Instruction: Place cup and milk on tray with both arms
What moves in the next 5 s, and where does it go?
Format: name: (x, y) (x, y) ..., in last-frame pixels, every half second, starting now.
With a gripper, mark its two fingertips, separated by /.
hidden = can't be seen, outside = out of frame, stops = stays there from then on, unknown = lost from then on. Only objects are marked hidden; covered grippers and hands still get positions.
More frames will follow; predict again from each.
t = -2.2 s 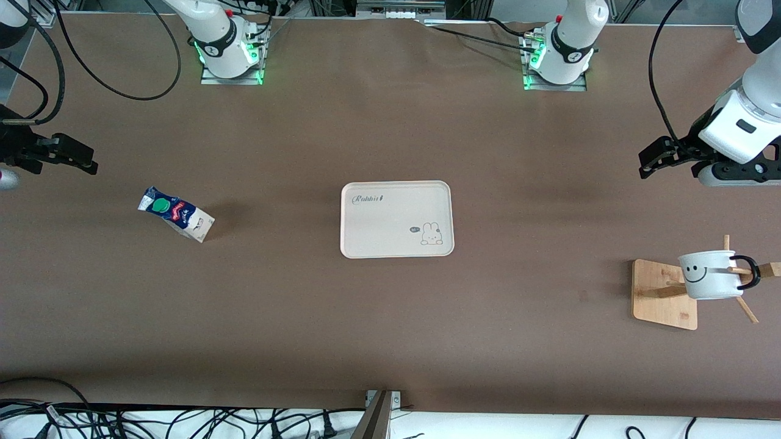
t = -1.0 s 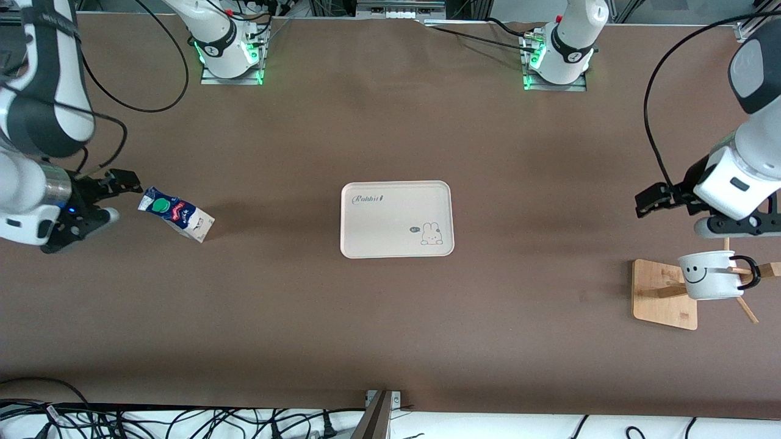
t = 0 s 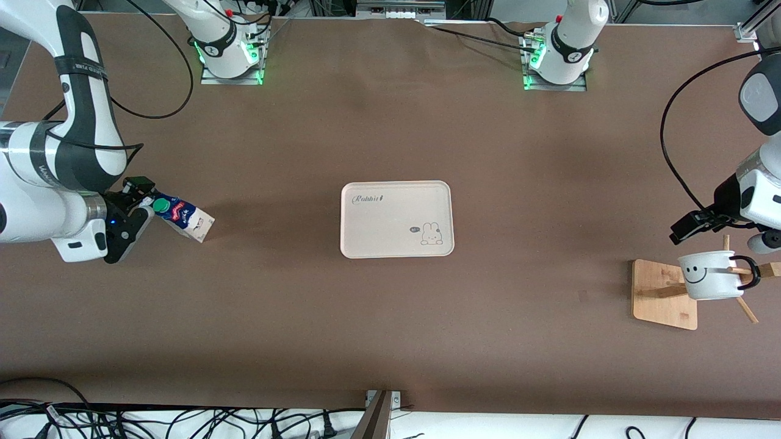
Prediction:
blue and white milk carton: (178, 215) (178, 215) (178, 215) (178, 215) (178, 215) (178, 215) (178, 215) (182, 205) (198, 197) (252, 195) (320, 195)
white smiley mug: (715, 274) (715, 274) (715, 274) (715, 274) (715, 275) (718, 280) (718, 280) (706, 275) (693, 268) (664, 240) (627, 203)
robot's left gripper: (674, 241)/(710, 230) (679, 244)/(712, 233) (689, 238)/(720, 226) (694, 255)/(722, 243) (681, 269)/(700, 256) (682, 274)/(686, 271) (683, 273)/(685, 272) (677, 268)/(679, 267) (664, 254)/(667, 253) (623, 217)/(626, 216) (605, 180)/(608, 179)
robot's right gripper: (134, 225)/(155, 194) (147, 220)/(166, 188) (152, 223)/(167, 190) (153, 223)/(167, 190) (153, 221)/(167, 188) (154, 220)/(167, 188) (159, 212)/(166, 195) (161, 203)/(167, 187) (161, 188)/(172, 173) (240, 175)/(257, 167) (313, 172)/(331, 169)

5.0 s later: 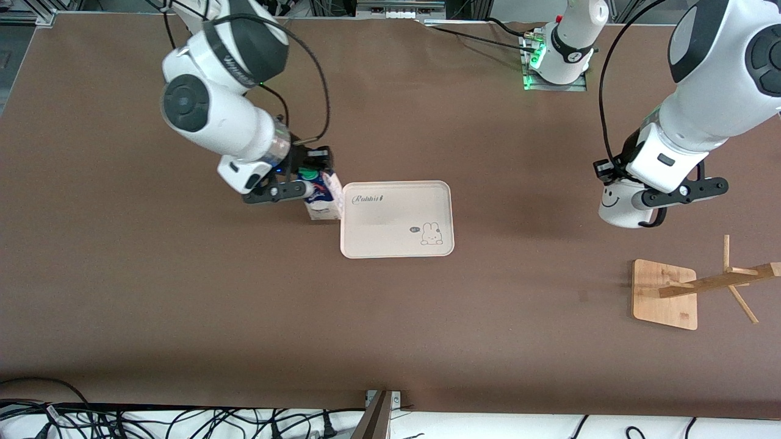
blue and white milk carton: (320, 195) (348, 200) (359, 200) (362, 197) stops
white smiley mug: (627, 204) (609, 180) hidden hidden hidden hidden hidden hidden (433, 199) stops
robot's left gripper: (605, 180)/(609, 180) (591, 152)/(595, 151) (578, 137)/(582, 137) (577, 135)/(581, 135) (577, 135)/(581, 135) (567, 131)/(570, 131) (515, 154)/(518, 154) (448, 188)/(451, 187) (414, 190)/(417, 189) (412, 189)/(417, 187) (406, 200)/(432, 189)
robot's right gripper: (311, 172)/(329, 170) (349, 178)/(366, 177) (353, 189)/(370, 187) (354, 188)/(374, 185) (343, 184)/(378, 178) (247, 132)/(293, 127) (94, 178)/(147, 166) (57, 186)/(111, 181) (52, 194)/(105, 190) (62, 171)/(110, 166) (43, 172)/(92, 169)

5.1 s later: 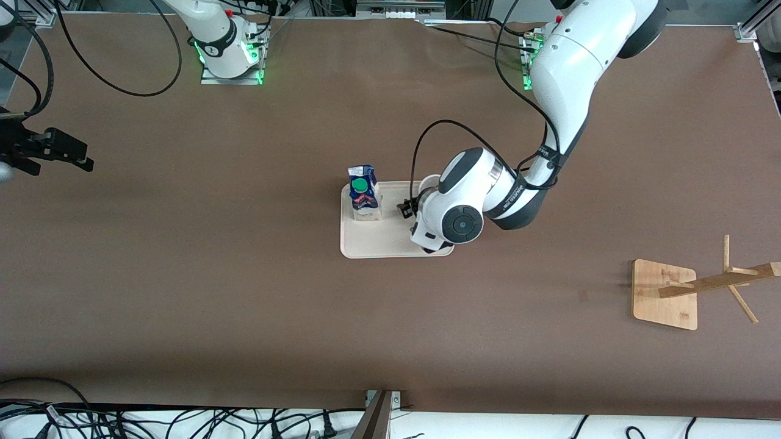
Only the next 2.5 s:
robot's left gripper: (408, 201)/(436, 189) (451, 201)/(489, 192) (520, 204)/(564, 205) (589, 183)/(638, 190) (645, 194)/(696, 200) (646, 161)/(697, 166)
robot's right gripper: (41, 171)/(90, 168) (19, 168)/(72, 167) (22, 169)/(76, 168) (30, 172)/(83, 169) (41, 172)/(90, 170) (41, 171)/(90, 171)

